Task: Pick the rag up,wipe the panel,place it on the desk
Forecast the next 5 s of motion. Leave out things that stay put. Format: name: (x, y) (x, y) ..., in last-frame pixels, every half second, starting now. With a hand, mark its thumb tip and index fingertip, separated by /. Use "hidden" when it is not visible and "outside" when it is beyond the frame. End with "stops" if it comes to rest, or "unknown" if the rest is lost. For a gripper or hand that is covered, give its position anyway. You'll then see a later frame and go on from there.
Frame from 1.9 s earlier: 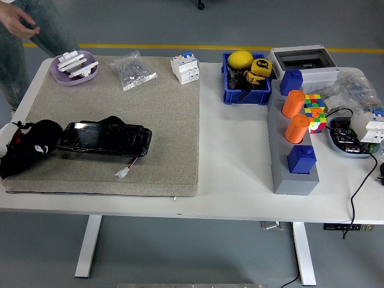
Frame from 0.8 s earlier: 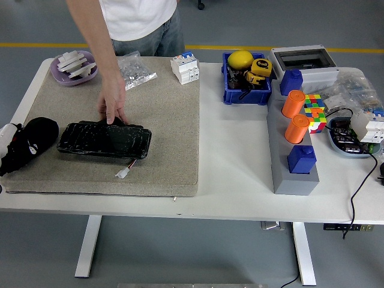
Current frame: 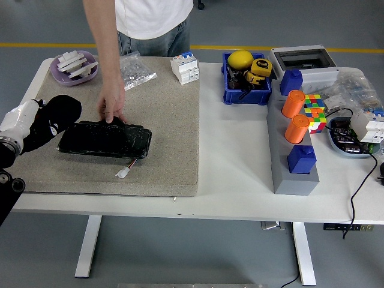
black cloth rag: (50, 122) (61, 129) (90, 130) (113, 132) (132, 135) (132, 136) (110, 134) (81, 132) (59, 131) (74, 132) (103, 133)
black and white robot hand: (59, 133)/(56, 107) (68, 138)/(65, 113) (92, 140)/(91, 114) (118, 144)/(118, 117) (136, 149)/(140, 122) (135, 151)/(140, 123) (113, 149)/(116, 120) (84, 146)/(84, 117) (61, 146)/(60, 117) (76, 145)/(75, 117) (105, 147)/(108, 118)

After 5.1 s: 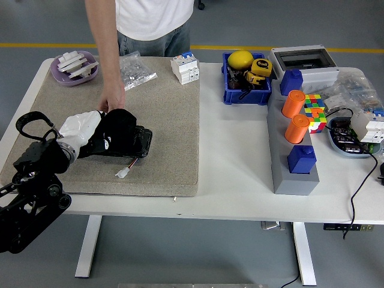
black cloth rag: (110, 133) (131, 137) (123, 136) (100, 133) (76, 132) (69, 132) (95, 132) (118, 134) (131, 136) (128, 136) (109, 133)
black and white robot hand: (112, 148)/(115, 119) (133, 152)/(139, 124) (124, 151)/(129, 122) (100, 149)/(103, 119) (76, 147)/(76, 118) (69, 146)/(69, 117) (95, 147)/(98, 118) (119, 150)/(125, 121) (132, 152)/(138, 123) (130, 153)/(136, 123) (110, 148)/(114, 119)
human hand on the right: outside outside outside outside (217, 1)/(225, 3) outside (213, 3)/(225, 8) (213, 8)/(223, 13) (203, 20)/(208, 24) (195, 24)/(198, 27) (192, 24)/(195, 28)

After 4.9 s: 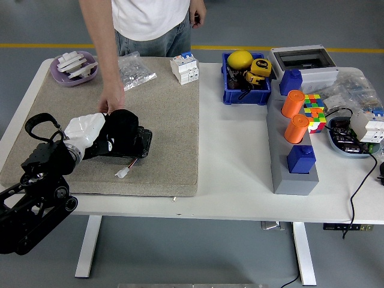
black cloth rag: (112, 133) (94, 130) (73, 130) (43, 130) (37, 136) (32, 141) (30, 143) stops
black and white robot hand: (115, 149)/(119, 119) (94, 146)/(95, 116) (73, 145)/(73, 116) (52, 144)/(49, 116) (47, 146)/(42, 120) (46, 147)/(36, 120) (48, 145)/(29, 117) (41, 125)/(23, 94) (33, 89)/(16, 69) (20, 73)/(10, 64) (16, 71)/(11, 66)
human hand on the right: (192, 24)/(196, 28) (191, 25)/(195, 28) (190, 23)/(194, 28) (182, 23)/(187, 27) (154, 28)/(161, 34) (137, 31)/(146, 38) outside outside outside outside outside

